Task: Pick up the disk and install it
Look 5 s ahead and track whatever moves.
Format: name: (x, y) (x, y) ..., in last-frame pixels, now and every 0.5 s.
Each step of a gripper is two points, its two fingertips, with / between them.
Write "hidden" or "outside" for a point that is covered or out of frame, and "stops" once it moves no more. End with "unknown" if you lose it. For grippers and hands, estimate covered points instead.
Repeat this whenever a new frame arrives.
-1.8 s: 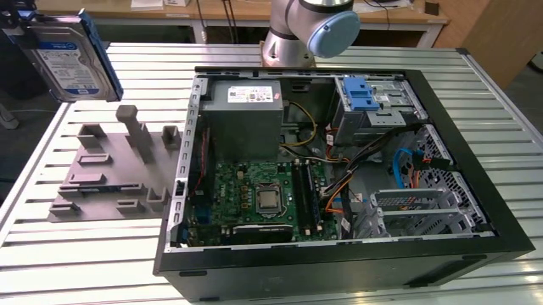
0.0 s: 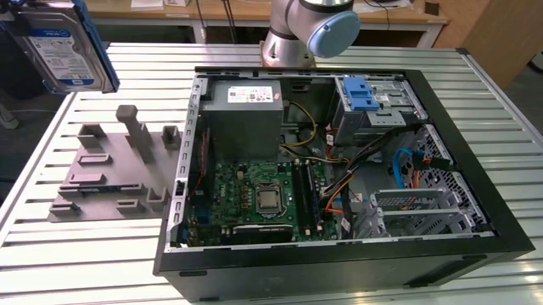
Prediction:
hard disk in blue caddy: (62, 47) (60, 43) (57, 39) (55, 36) (53, 31) (51, 28) (49, 24) (47, 21) (45, 17) (46, 14) (48, 12)
gripper: (34, 28)/(26, 37) (32, 23)/(23, 33) (29, 18)/(20, 28) (26, 14)/(16, 23) (23, 9)/(13, 19) (20, 4)/(10, 14) outside/(7, 9) outside/(3, 4) outside outside outside

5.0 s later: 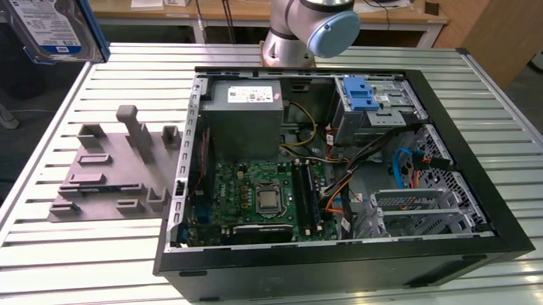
hard disk in blue caddy: (48, 12) (54, 12) (62, 12) (71, 12) (76, 14) (80, 16) (85, 18) (88, 21) (91, 24) (93, 27) (96, 30)
gripper: outside outside outside outside outside outside outside outside outside/(49, 2) outside/(51, 5) outside/(53, 8)

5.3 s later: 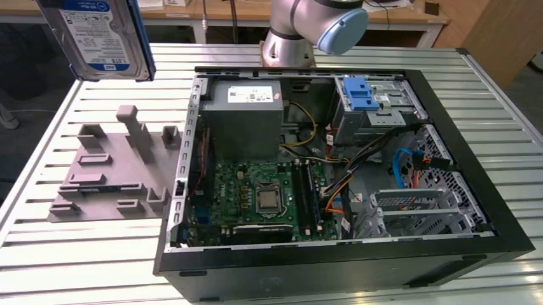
hard disk in blue caddy: (98, 32) (102, 35) (106, 38) (109, 42) (114, 44) (119, 47) (125, 50) (132, 52) (140, 54) (148, 55) (155, 55)
gripper: outside/(55, 10) (68, 2)/(59, 12) (72, 5)/(63, 15) (76, 7)/(67, 18) (81, 10)/(72, 21) (86, 12)/(77, 23) (91, 15)/(83, 26) (98, 17)/(90, 28) (105, 19)/(98, 30) (115, 20)/(107, 32) (124, 20)/(117, 32)

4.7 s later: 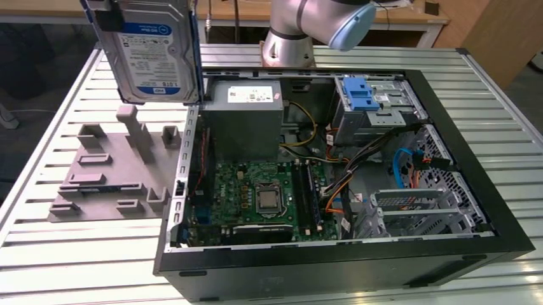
hard disk in blue caddy: (151, 55) (157, 55) (164, 55) (171, 56) (179, 56) (187, 56) (195, 57) (205, 57) (213, 58) (224, 59) (229, 60)
gripper: (119, 20)/(112, 32) (127, 21)/(121, 32) (134, 21)/(128, 32) (142, 21)/(137, 33) (151, 22)/(146, 33) (156, 23)/(151, 34) (166, 23)/(162, 35) (174, 24)/(170, 36) (185, 25)/(181, 37) (197, 26)/(194, 38) (201, 28)/(198, 39)

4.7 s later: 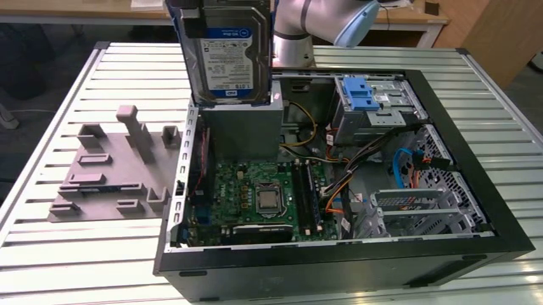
hard disk in blue caddy: (228, 59) (230, 61) (232, 62) (235, 64) (241, 64) (247, 65) (253, 65) (258, 65) (263, 66) (268, 67) (273, 68)
gripper: (199, 27)/(197, 38) (201, 29)/(199, 40) (203, 31)/(200, 42) (206, 32)/(204, 44) (214, 33)/(212, 45) (220, 33)/(218, 45) (225, 33)/(223, 45) (230, 34)/(229, 46) (235, 34)/(234, 46) (241, 35)/(240, 46) (245, 37)/(245, 49)

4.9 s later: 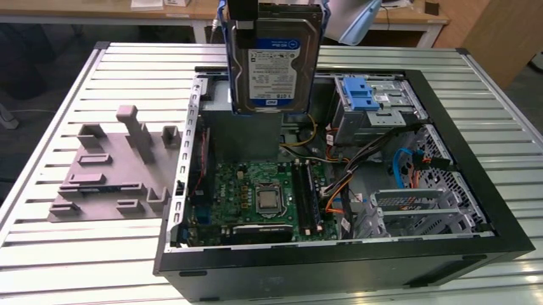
hard disk in blue caddy: (272, 68) (277, 69) (281, 69) (285, 70) (289, 71) (292, 72) (294, 73) (296, 76) (298, 79) (300, 83) (302, 88)
gripper: (245, 36)/(244, 48) (248, 38)/(248, 51) (253, 39)/(252, 51) (257, 40)/(257, 52) (262, 40)/(263, 52) (265, 40)/(265, 53) (267, 41)/(268, 54) (269, 43)/(270, 55) (271, 45)/(272, 58) (272, 49)/(273, 62) (273, 56)/(274, 70)

